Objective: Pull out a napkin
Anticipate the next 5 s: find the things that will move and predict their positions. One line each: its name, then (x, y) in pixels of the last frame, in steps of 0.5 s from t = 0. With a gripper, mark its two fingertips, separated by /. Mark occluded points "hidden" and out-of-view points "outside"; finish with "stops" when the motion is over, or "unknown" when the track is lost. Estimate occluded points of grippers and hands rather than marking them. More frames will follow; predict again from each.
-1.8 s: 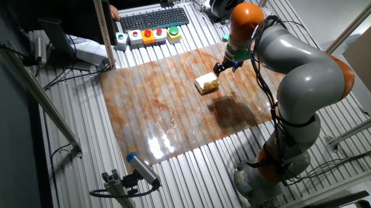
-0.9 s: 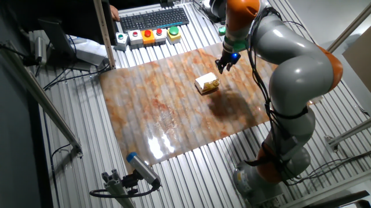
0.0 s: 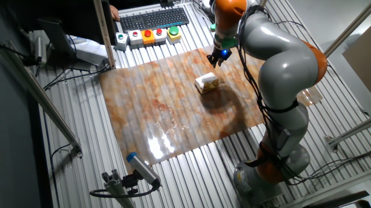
gripper: (214, 66)/(218, 65) (211, 69)/(215, 68) (206, 69)/(214, 68) (204, 75)/(212, 74) (203, 77)/(211, 76) (203, 78)/(210, 77) (202, 78)/(210, 78) (200, 78)/(208, 78) (200, 75)/(208, 75) stops

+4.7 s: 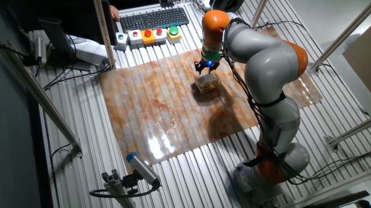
gripper: (199, 73)/(207, 73) (199, 73)/(208, 73) (199, 73)/(207, 73) (199, 74)/(207, 74) (198, 77)/(206, 76) (198, 78)/(206, 77) (201, 78)/(204, 78) (202, 77)/(202, 77) (203, 74)/(203, 74) (206, 73)/(206, 73) (209, 72)/(209, 72)

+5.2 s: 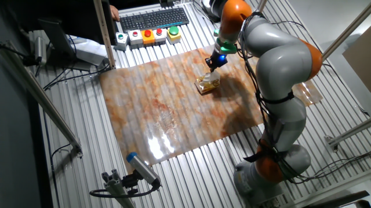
gripper: (210, 71)/(210, 71) (210, 71)/(210, 71) (210, 71)/(210, 71) (211, 71)/(211, 71) (217, 69)/(217, 69) (219, 70)/(219, 70) (216, 72)/(216, 72) stops

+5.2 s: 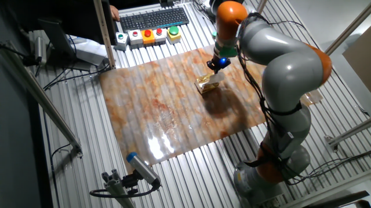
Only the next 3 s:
white napkin: (216, 78) (216, 78) (218, 76) (223, 78) (226, 76) (225, 77) (228, 88)
gripper: (215, 73)/(215, 73) (215, 73)/(215, 73) (221, 69)/(221, 69) (226, 66)/(226, 66) (226, 65)/(226, 65) (228, 64)/(229, 63) (226, 64)/(230, 63)

